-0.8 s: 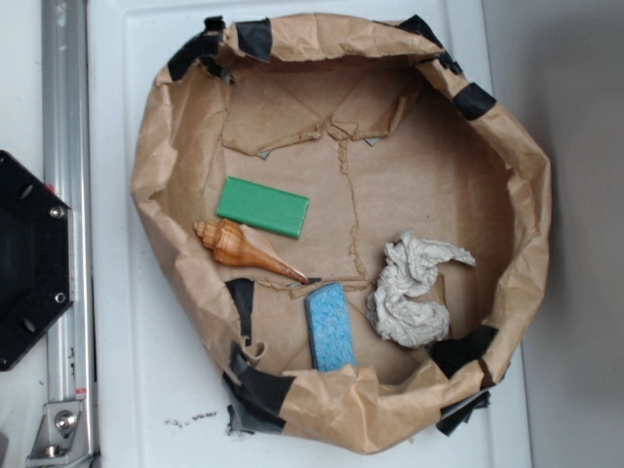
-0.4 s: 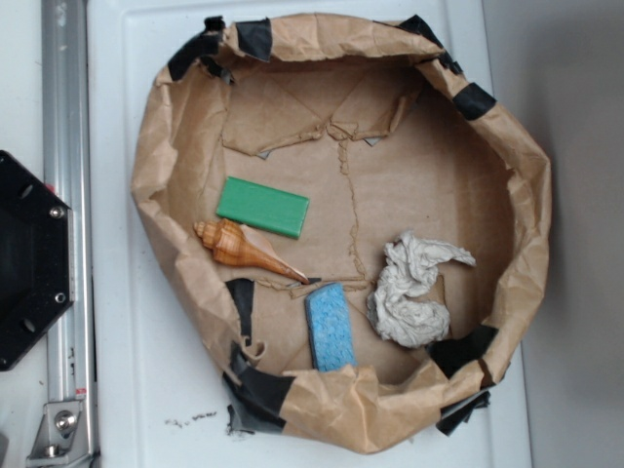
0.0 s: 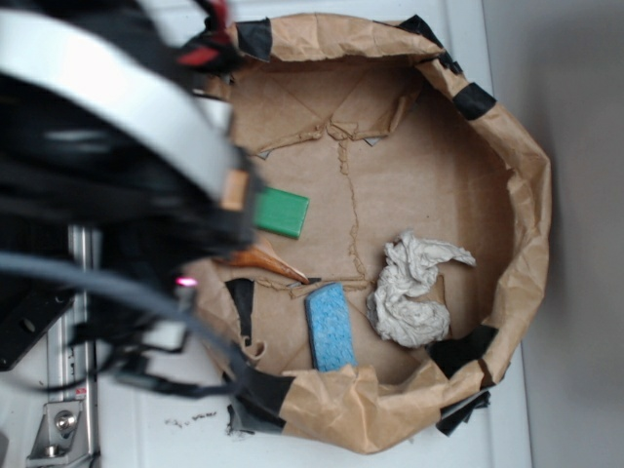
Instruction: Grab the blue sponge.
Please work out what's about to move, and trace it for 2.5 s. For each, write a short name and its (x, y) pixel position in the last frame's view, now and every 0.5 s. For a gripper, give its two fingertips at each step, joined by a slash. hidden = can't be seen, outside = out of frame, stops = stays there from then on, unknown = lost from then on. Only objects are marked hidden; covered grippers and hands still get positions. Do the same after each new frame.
blue sponge: (331, 330) (331, 330) hidden hidden hidden (355, 193)
crumpled white paper towel: (415, 290) (415, 290) (417, 293) (424, 297) (420, 292) (421, 216)
black robot gripper: (222, 137)/(175, 229) (350, 206)/(285, 286) (392, 249)/(312, 325) (406, 275)/(326, 342) (392, 275)/(333, 322) (369, 168)/(314, 207)

